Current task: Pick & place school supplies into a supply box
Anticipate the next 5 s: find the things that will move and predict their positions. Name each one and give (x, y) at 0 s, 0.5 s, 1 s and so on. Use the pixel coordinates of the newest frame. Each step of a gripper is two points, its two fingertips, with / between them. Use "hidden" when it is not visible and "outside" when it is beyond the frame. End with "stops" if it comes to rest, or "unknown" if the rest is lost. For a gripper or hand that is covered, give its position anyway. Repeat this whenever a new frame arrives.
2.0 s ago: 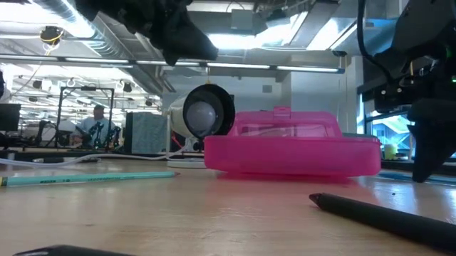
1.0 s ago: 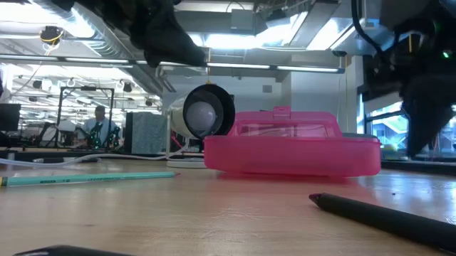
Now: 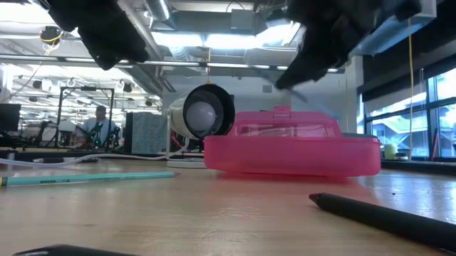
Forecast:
blue pencil: (299, 96) (295, 145) hidden hidden hidden hidden hidden hidden hidden hidden hidden
mint green pencil: (85, 178) (85, 178) (85, 178) (85, 178) (85, 178) (85, 178) (86, 178) (88, 178) (81, 178) (105, 124) (212, 50)
robot's left gripper: (147, 58)/(144, 49) (135, 99)/(132, 93) (132, 128)/(130, 124) (135, 129)/(132, 121) (114, 142)/(111, 132) (89, 159)/(91, 155) (63, 188)/(65, 190) (53, 192)/(53, 192) (53, 180)/(53, 180) (85, 128)/(85, 128) (185, 64)/(185, 63)
robot's right gripper: (278, 86)/(277, 88) (280, 144)/(279, 145) (283, 156)/(282, 157) (284, 156)/(282, 157) (285, 157)/(282, 157) (284, 157)/(282, 157) (283, 157)/(281, 157) (281, 156)/(279, 156) (277, 128)/(275, 130) (308, 108)/(305, 112) (371, 99)/(368, 105)

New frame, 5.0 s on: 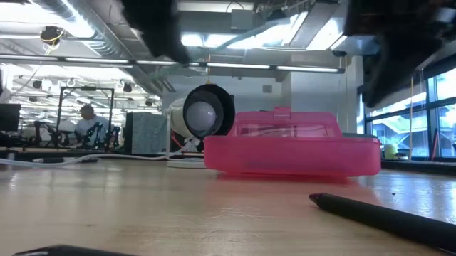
mint green pencil: (212, 50) (256, 92) (283, 127) (286, 140) hidden hidden hidden hidden hidden hidden hidden
robot's left gripper: (185, 64)/(185, 63) (255, 93)/(255, 93) (263, 141)/(263, 141) (262, 151)/(262, 151) (262, 151)/(262, 151) (266, 148)/(266, 148) (266, 149)/(265, 148) (266, 148)/(266, 148) (266, 148)/(266, 147) (275, 114)/(275, 112) (248, 99)/(247, 96)
robot's right gripper: (371, 99)/(368, 105) outside outside outside outside outside outside outside outside outside outside

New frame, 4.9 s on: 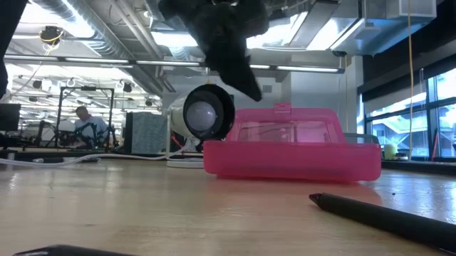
dark pen: hidden hidden hidden hidden (291, 146) (292, 154) (293, 162) (294, 170) stops
robot's left gripper: (261, 98)/(260, 95) (198, 114)/(196, 111) (153, 105)/(151, 102) (113, 110)/(115, 110) (106, 124)/(109, 125) (108, 125)/(112, 127) (86, 140)/(91, 143) (97, 141)/(103, 143) (93, 141)/(105, 146) (90, 143)/(104, 148) (80, 158)/(93, 165)
robot's right gripper: outside outside (368, 83)/(367, 84) (279, 74)/(278, 76) (266, 133)/(266, 133) (264, 154)/(263, 154) (264, 158)/(262, 158) (265, 158)/(262, 158) stops

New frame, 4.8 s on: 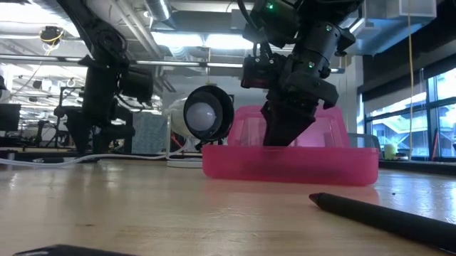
black and white marker: (66, 160) (66, 160) (68, 160) (73, 160) (73, 154) (73, 136) (123, 126) (185, 117) (246, 109) (263, 132) (263, 152)
robot's left gripper: (83, 153)/(97, 159) (80, 159)/(93, 165) (84, 164)/(92, 166) (88, 166)/(90, 167) (88, 160)/(89, 160) (92, 140)/(93, 140) (140, 94)/(141, 92) (202, 54)/(202, 52) (277, 73)/(278, 72) (283, 131)/(284, 130) (284, 133)/(285, 132)
robot's right gripper: (267, 159)/(264, 159) (268, 160)/(265, 159) (274, 162)/(270, 161) (275, 160)/(271, 160) (276, 122)/(271, 125) (327, 141)/(318, 140) (400, 106)/(380, 113) (442, 47)/(408, 73) outside outside outside

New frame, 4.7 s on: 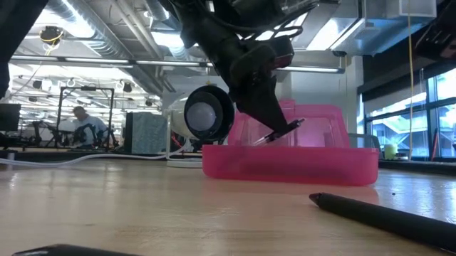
black and white marker: (265, 140) (262, 160) (262, 173) stops
black stylus pen: (393, 220) (393, 220) (393, 220) (393, 220) (393, 220) (393, 220) (393, 220) (393, 220) (399, 218) (405, 215) (402, 205)
robot's left gripper: (284, 133)/(285, 132) (284, 133)/(285, 132) (282, 137)/(284, 135) (268, 47)/(267, 42) (211, 8)/outside (180, 29)/(171, 20) (181, 28)/(171, 19) (180, 30)/(171, 21) (180, 31)/(170, 22) stops
robot's right gripper: outside outside/(439, 43) (389, 28)/(382, 55) outside (329, 20)/(343, 51) (359, 160)/(384, 174) (376, 184)/(402, 195) outside outside outside outside

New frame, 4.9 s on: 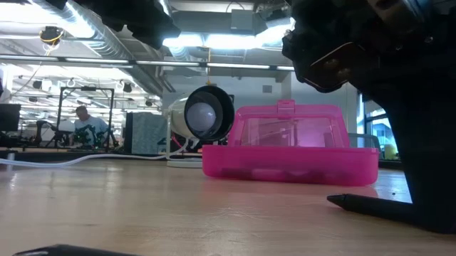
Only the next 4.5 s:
black stylus pen: (409, 213) (373, 174) (336, 135) (306, 109) (300, 130) (296, 143) hidden hidden hidden hidden
robot's left gripper: (179, 33)/(169, 24) (177, 35)/(168, 26) (177, 35)/(167, 27) (174, 41)/(164, 32) (170, 48)/(161, 40) (171, 49)/(164, 39) (180, 18)/(168, 3) (202, 33)/(189, 14) (173, 40)/(136, 7) (154, 148)/(90, 143)
robot's right gripper: outside (421, 159)/(423, 159) (334, 90)/(335, 89) (291, 110)/(291, 108) (283, 129)/(282, 128) (289, 155)/(288, 154) (295, 161)/(293, 160) (288, 147)/(285, 146) (291, 58)/(294, 65) (320, 39)/(319, 52)

